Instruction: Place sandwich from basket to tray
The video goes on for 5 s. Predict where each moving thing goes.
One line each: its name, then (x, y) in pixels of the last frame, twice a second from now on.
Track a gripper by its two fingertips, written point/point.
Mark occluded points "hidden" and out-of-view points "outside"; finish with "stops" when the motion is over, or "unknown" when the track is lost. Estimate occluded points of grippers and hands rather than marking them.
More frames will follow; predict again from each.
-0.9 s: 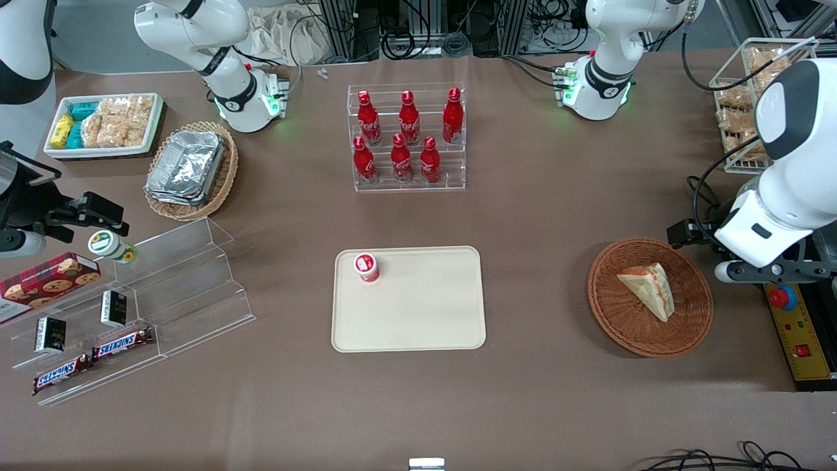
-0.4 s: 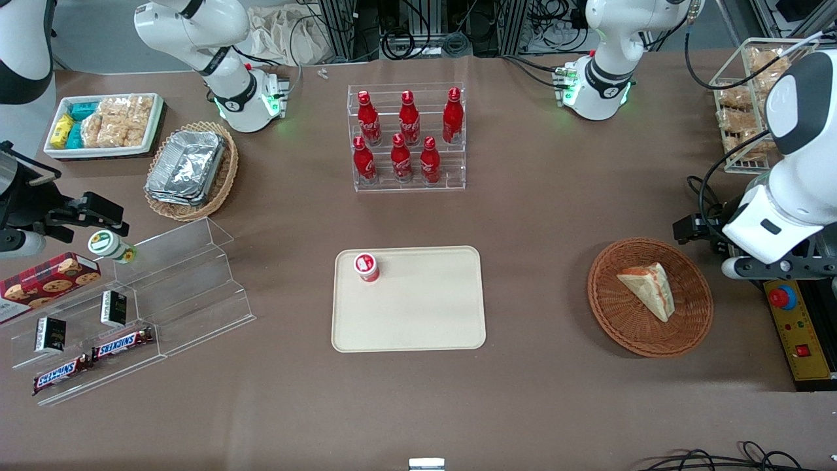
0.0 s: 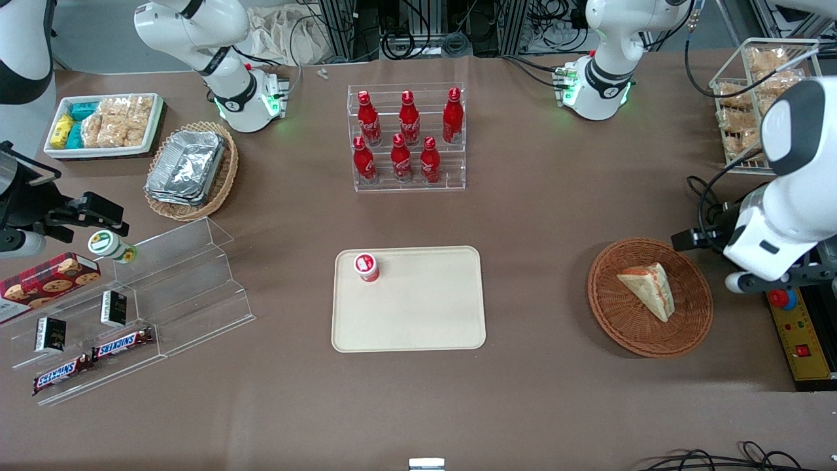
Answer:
triangular sandwich: (649, 289) (649, 289) (649, 289) (649, 289) (649, 289) (613, 277) (573, 264) (537, 259) (510, 274) (482, 288) (460, 300)
gripper: (678, 250)/(727, 242) (660, 280)/(698, 269) (643, 284)/(675, 270) (636, 286)/(664, 269) (636, 290)/(648, 280) (653, 278)/(662, 272) (626, 241)/(637, 238) (503, 245)/(513, 245) (468, 283)/(477, 283) (455, 288)/(463, 288) (452, 290)/(465, 290)

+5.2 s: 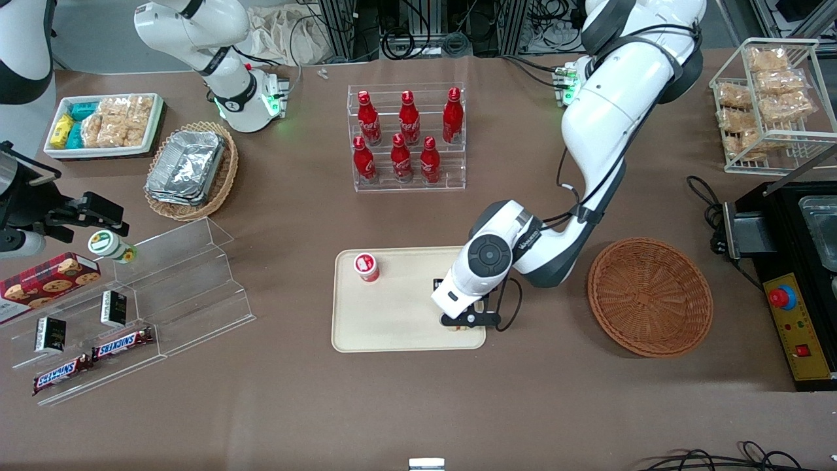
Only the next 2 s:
gripper: (447, 294)/(470, 294) (468, 284)/(508, 279) (604, 255)/(652, 251) (677, 234)/(727, 232) (706, 226)/(756, 227)

